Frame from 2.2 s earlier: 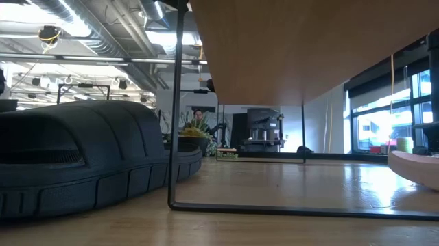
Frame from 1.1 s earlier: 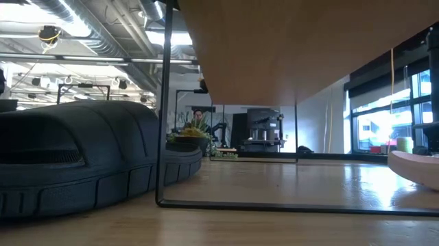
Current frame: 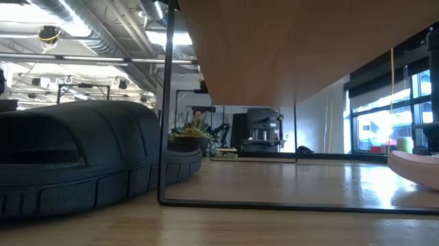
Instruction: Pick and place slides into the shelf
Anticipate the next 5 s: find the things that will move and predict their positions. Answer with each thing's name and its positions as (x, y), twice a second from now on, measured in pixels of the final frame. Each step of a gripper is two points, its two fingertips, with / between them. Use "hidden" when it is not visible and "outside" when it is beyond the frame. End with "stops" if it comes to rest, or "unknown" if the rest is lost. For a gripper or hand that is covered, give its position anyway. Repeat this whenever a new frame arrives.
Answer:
robot's left gripper: (187, 10)/(187, 2) (187, 10)/(187, 2) (187, 11)/(187, 3) (186, 11)/(186, 3) (186, 11)/(187, 3) (187, 4)/outside (162, 46)/(165, 39) (160, 56)/(164, 50) stops
robot's right gripper: (301, 65)/(296, 70) (296, 65)/(292, 70) (294, 69)/(290, 73) (293, 69)/(289, 72) (275, 1)/(274, 9) outside (297, 19)/(297, 27) (328, 50)/(328, 58) (335, 66)/(333, 73) (327, 67)/(325, 74) (325, 65)/(323, 72)

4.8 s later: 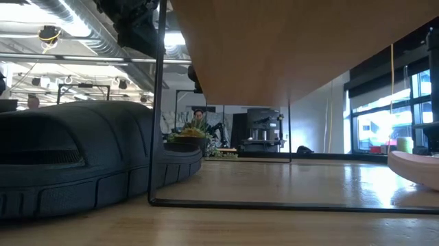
black slide sandal: hidden hidden hidden hidden hidden hidden hidden hidden (139, 79) (168, 29) hidden
robot's left gripper: (160, 57)/(164, 52) (160, 57)/(164, 52) (160, 58)/(163, 53) (141, 96)/(140, 98) (142, 123)/(136, 130) (146, 126)/(139, 134) (143, 130)/(142, 132) (123, 126)/(123, 127) (134, 79)/(134, 79) (173, 17)/(173, 17) (202, 3)/(202, 3)
robot's right gripper: (325, 65)/(323, 72) (330, 61)/(329, 68) (329, 40)/(330, 47) (324, 43)/(325, 49) (324, 43)/(325, 49) (324, 44)/(325, 49) (324, 44)/(325, 49) (324, 43)/(325, 49) (313, 33)/(314, 39) outside outside/(259, 1)

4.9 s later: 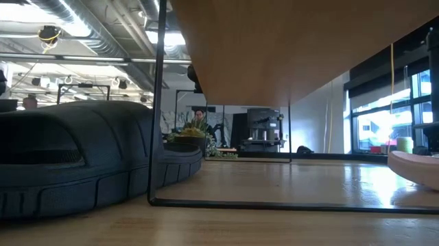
robot's left gripper: (198, 1)/(198, 1) outside outside outside outside outside outside outside outside stops
robot's right gripper: outside outside/(249, 17) outside/(234, 5) outside/(227, 5) outside/(227, 2) outside/(226, 11) outside/(222, 22) (215, 0)/(222, 24) (216, 1)/(222, 24) (218, 10)/(220, 17) (217, 9)/(218, 14)

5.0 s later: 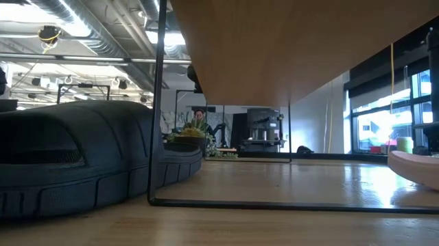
black slide sandal: (93, 159) (93, 159) (93, 159) (93, 159) (93, 159) (93, 159) (88, 158) (82, 158) stops
wooden shelf with black metal frame: (277, 72) (277, 72) (277, 72) (277, 72) (277, 72) (277, 72) (272, 71) (264, 70) stops
robot's left gripper: outside outside outside outside outside outside outside outside (181, 0)/outside (179, 4)/outside (177, 6)/outside
robot's right gripper: (217, 9)/(218, 14) (226, 6)/(227, 10) outside outside outside outside/(377, 1) (379, 8)/(374, 16) outside (325, 3)/(321, 11) (322, 15)/(318, 22) (325, 14)/(321, 22)

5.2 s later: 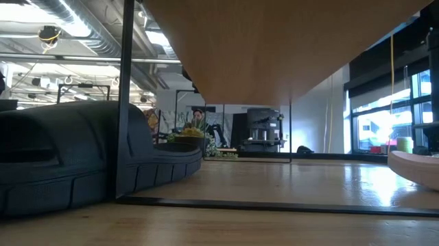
robot's right gripper: (326, 15)/(322, 24) (329, 13)/(319, 36) (324, 36)/(313, 57) (322, 40)/(312, 58) outside/(257, 16) (228, 10)/(224, 19) (233, 24)/(230, 32) (233, 23)/(230, 31) (233, 19)/(231, 28) (234, 16)/(231, 26) (234, 10)/(233, 22)

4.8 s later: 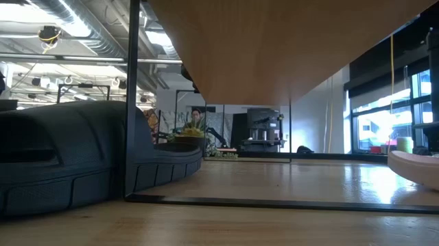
robot's left gripper: (177, 6)/(178, 0) (177, 6)/(178, 0) (177, 6)/(178, 0) (174, 11)/(174, 6) (174, 11)/(174, 5) (174, 11)/(174, 5) (174, 11)/(174, 5) (174, 11)/(174, 5) outside outside outside
robot's right gripper: (234, 13)/(232, 24) (236, 10)/(235, 22) (240, 15)/(241, 26) (261, 23)/(262, 30) (271, 52)/(271, 55) (277, 51)/(278, 56) (291, 52)/(292, 58) (292, 47)/(294, 52) outside/(292, 7) outside outside

